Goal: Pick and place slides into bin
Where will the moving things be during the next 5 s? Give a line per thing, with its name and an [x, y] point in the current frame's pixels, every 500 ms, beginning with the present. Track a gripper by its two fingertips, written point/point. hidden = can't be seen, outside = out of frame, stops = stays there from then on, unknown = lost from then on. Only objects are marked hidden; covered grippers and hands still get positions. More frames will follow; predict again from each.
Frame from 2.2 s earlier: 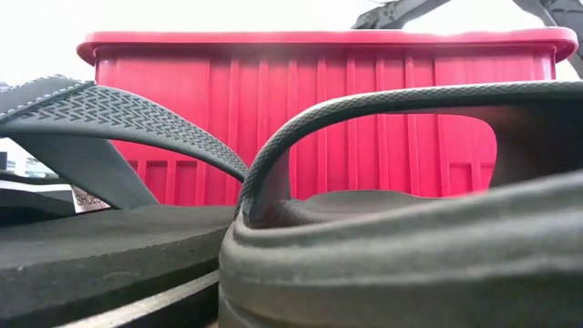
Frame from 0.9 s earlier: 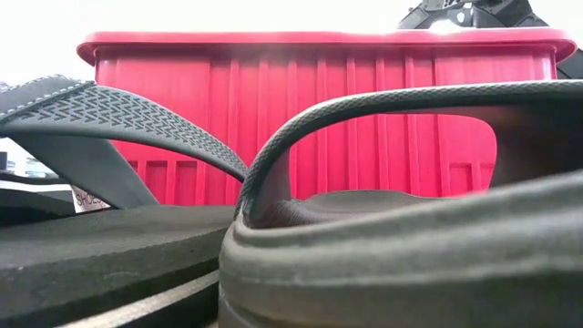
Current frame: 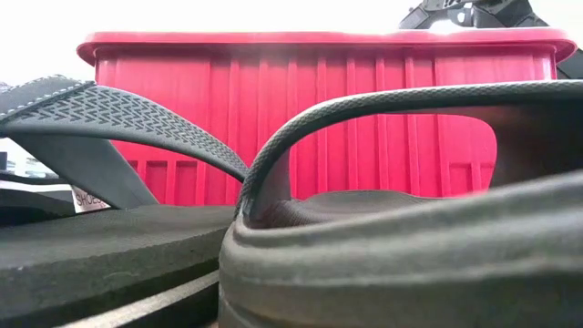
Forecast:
left gripper: outside outside outside outside outside outside outside [399, 156]/[405, 16] [416, 138]/[420, 80] outside outside

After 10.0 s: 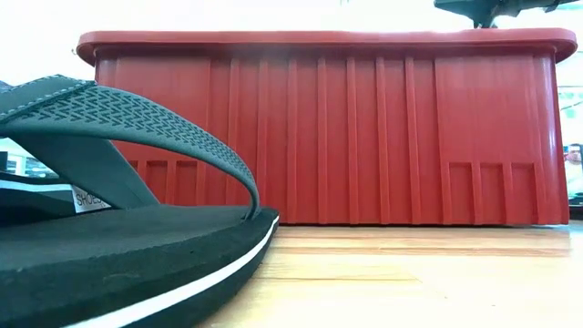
black flip-flop with white stripe: [109, 219] [109, 219] [109, 219] [109, 219] [109, 219] [109, 219] [109, 219] [109, 219] [109, 219] [109, 219] [149, 136]
right gripper: [435, 5]/[446, 0] outside outside outside outside outside outside outside [178, 77]/[175, 80] [159, 157]/[185, 135] outside

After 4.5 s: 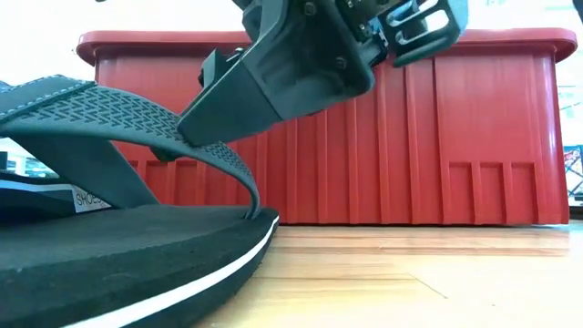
black flip-flop with white stripe: [109, 219] [149, 136] [259, 68] [387, 41] hidden hidden hidden hidden hidden hidden hidden
black flip-flop with white stripe: [41, 187] [47, 181] [53, 190] [56, 213] [56, 219] stops
right gripper: [159, 157]/[185, 135] outside outside outside outside [418, 42]/[432, 42] outside outside outside outside outside

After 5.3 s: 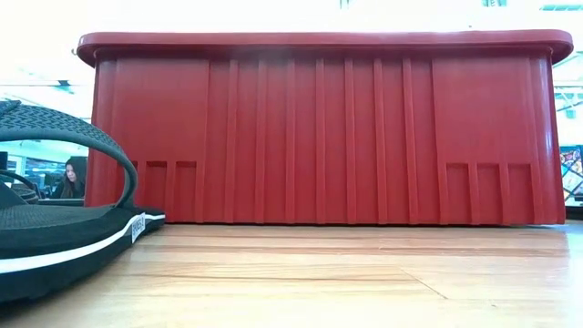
black flip-flop with white stripe: [56, 219] [56, 219] [56, 219] [56, 219] [56, 219] [56, 219] [56, 219] [56, 219] [56, 219] [56, 219] [91, 150]
left gripper: outside outside outside [14, 45]/[0, 13] [25, 159]/[0, 64] outside [132, 84]/[155, 0] [101, 149]/[165, 59] [56, 144]/[135, 60] [85, 205]/[157, 135] [105, 91]/[128, 91]

